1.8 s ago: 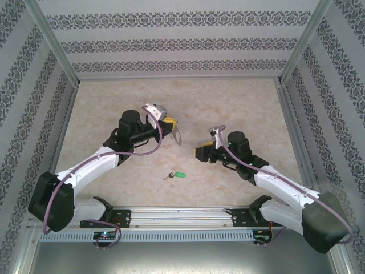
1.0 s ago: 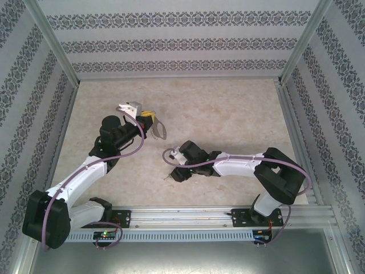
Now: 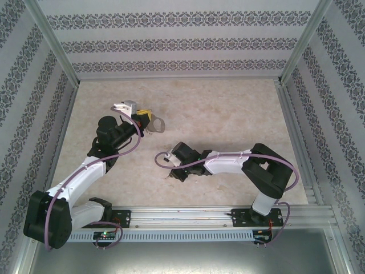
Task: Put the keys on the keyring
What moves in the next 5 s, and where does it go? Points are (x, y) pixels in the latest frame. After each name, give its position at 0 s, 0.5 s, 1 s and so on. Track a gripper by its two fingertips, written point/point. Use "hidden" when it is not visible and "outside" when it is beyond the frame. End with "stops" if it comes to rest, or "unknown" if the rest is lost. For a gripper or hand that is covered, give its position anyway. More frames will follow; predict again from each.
metal keyring holder plate: (156, 124) (156, 127) (158, 126) (157, 126) (157, 126) (157, 126) (158, 126) (159, 127) (160, 129) (174, 133) (186, 143)
key with green tag: (175, 175) (179, 171) (183, 166) (183, 166) (183, 167) (183, 167) (185, 163) (188, 156) (191, 149) (201, 134) (205, 132)
robot's left gripper: (149, 112)/(149, 112) (150, 112)/(150, 112) (151, 112)/(151, 112) (152, 112)/(152, 112) (152, 111)/(152, 112) (151, 111)/(152, 111) (151, 111)/(152, 111) (151, 111)/(152, 111) (154, 113)/(154, 113) (171, 119)/(171, 119) (188, 129)/(188, 129)
robot's right gripper: (174, 173)/(175, 171) (182, 164)/(182, 164) (188, 159)/(188, 159) (186, 160)/(187, 160) (184, 163)/(190, 159) (182, 163)/(189, 159) (183, 164)/(187, 161) (184, 163)/(185, 162) (189, 153)/(189, 153) (201, 131)/(202, 131) (207, 128)/(208, 127)

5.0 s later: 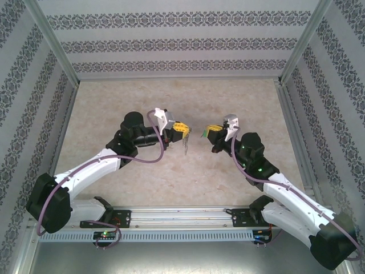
metal keyring holder plate: (186, 143) (192, 148) (194, 150) (195, 147) (193, 144) (193, 144) (193, 145) (192, 147) (192, 148) (192, 146) (189, 139)
key with green tag: (205, 132) (206, 134) (200, 138) (197, 138) (196, 137) (196, 137) (197, 136) (197, 136) (197, 135) (197, 135) (193, 131)
robot's right gripper: (207, 128)/(208, 127) (208, 130)/(208, 129) (201, 134)/(202, 134) (198, 135)/(199, 135) (197, 133)/(197, 133) (197, 133)/(197, 132) (199, 131)/(199, 130) (198, 133)/(198, 132) (196, 135)/(200, 132) (205, 135)/(212, 129) (204, 128)/(212, 123)

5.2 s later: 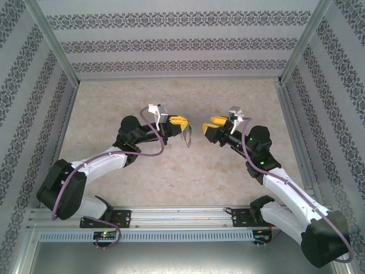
metal keyring holder plate: (187, 135) (186, 136) (186, 138) (185, 134) (185, 135) (182, 128) (183, 131) (183, 134) stops
key with green tag: (190, 127) (189, 126) (189, 127) (190, 129) (189, 125) (187, 119) (187, 122) (187, 126) stops
robot's left gripper: (187, 122)/(187, 122) (186, 120)/(186, 120) (186, 120)/(186, 120) (186, 120)/(186, 120) (182, 115)/(182, 118) (173, 105)/(176, 113) (176, 103)/(180, 113) (179, 111)/(180, 117) (182, 116)/(183, 121) (183, 118)/(184, 121) (185, 120)/(185, 120)
robot's right gripper: (204, 124)/(211, 119) (195, 123)/(198, 117) (189, 123)/(191, 118) (188, 121)/(188, 121) (189, 120)/(189, 119) (186, 112)/(186, 112) (187, 118)/(187, 118) stops

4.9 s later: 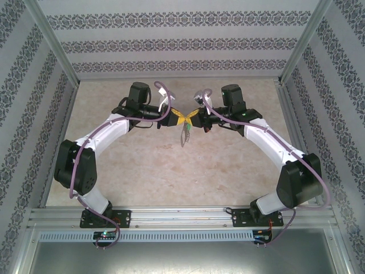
metal keyring holder plate: (185, 134) (185, 133) (182, 130) stops
key with green tag: (188, 126) (188, 123) (186, 119) (185, 119) (184, 120) (185, 119) (186, 118) (185, 117) stops
robot's left gripper: (184, 120)/(185, 120) (183, 120)/(183, 120) (183, 115)/(183, 115) (183, 115)/(183, 115) (182, 115)/(182, 115) (182, 114)/(182, 114) stops
robot's right gripper: (186, 119)/(186, 119) (191, 116)/(194, 112) (191, 118)/(195, 113) (187, 117)/(189, 114) (188, 116)/(188, 115) (192, 120)/(197, 116) (188, 122)/(193, 116) (198, 111)/(208, 110) (198, 100)/(211, 103) (196, 95)/(209, 98) (190, 96)/(202, 98)

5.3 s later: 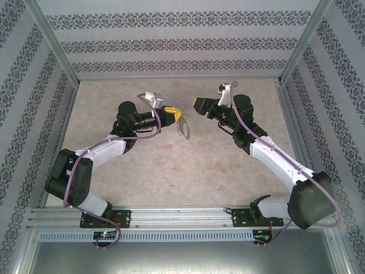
key with green tag: (184, 116) (185, 119) (185, 120) (187, 119) (188, 121) (186, 123) (187, 122) (187, 121) (187, 122) (187, 125) (189, 126)
robot's right gripper: (194, 99)/(202, 100) (193, 111)/(197, 110) (190, 113)/(193, 112) (188, 115)/(189, 114) (188, 115)/(188, 115) (185, 118)/(185, 118) (191, 118)/(194, 117) (193, 116)/(196, 114) (185, 119)/(187, 117) (185, 117)/(186, 117) (190, 116)/(190, 115)

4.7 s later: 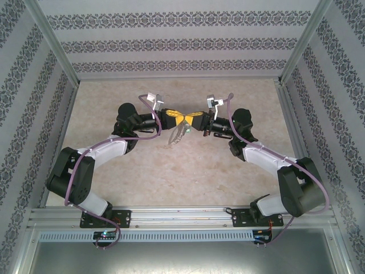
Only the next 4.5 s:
metal keyring holder plate: (177, 134) (184, 132) (186, 132) (186, 135) (186, 136) (186, 137) (185, 137) (187, 136) (188, 134) (188, 132)
robot's left gripper: (183, 117)/(183, 117) (181, 107)/(183, 115) (180, 103)/(183, 113) (182, 111)/(183, 118) (183, 114)/(183, 119) (184, 118)/(185, 121) (186, 121)/(186, 122) (187, 122)/(187, 122) (189, 120)/(189, 120) (188, 117)/(188, 117)
robot's right gripper: (186, 118)/(186, 117) (190, 117)/(190, 117) (189, 117)/(190, 117) (188, 121)/(188, 121) (188, 122)/(188, 122) (187, 122)/(188, 122) (188, 122)/(188, 121) (188, 121)/(188, 121) (198, 117)/(202, 111) (195, 124)/(200, 119)

